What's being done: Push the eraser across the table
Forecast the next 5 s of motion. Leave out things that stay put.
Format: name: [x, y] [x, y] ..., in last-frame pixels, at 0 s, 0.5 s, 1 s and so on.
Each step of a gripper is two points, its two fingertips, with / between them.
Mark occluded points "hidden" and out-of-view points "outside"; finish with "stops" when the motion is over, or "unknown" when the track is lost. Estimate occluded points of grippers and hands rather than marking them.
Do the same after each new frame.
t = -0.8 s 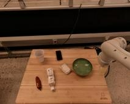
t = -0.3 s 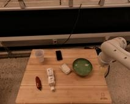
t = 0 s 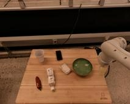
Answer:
robot's right gripper: [100, 75]/[96, 60] [100, 75]/[96, 60] [98, 73]/[94, 59] [94, 69]/[90, 55] [90, 65]/[86, 52] [87, 64]/[83, 51] [85, 63]/[81, 50] [84, 62]/[79, 50] [82, 62]/[77, 51] [81, 62]/[76, 50] [80, 61]/[74, 50]

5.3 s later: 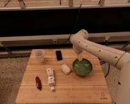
robot's right gripper: [79, 61]/[74, 50] [78, 60]/[72, 49] [75, 57]/[72, 51] [73, 54]/[72, 53] [71, 55]/[70, 54] [70, 56]/[69, 55] [69, 57]/[68, 56] [68, 57]/[67, 57] [66, 58]/[65, 57] [63, 58]/[62, 57] [61, 58]/[60, 57]

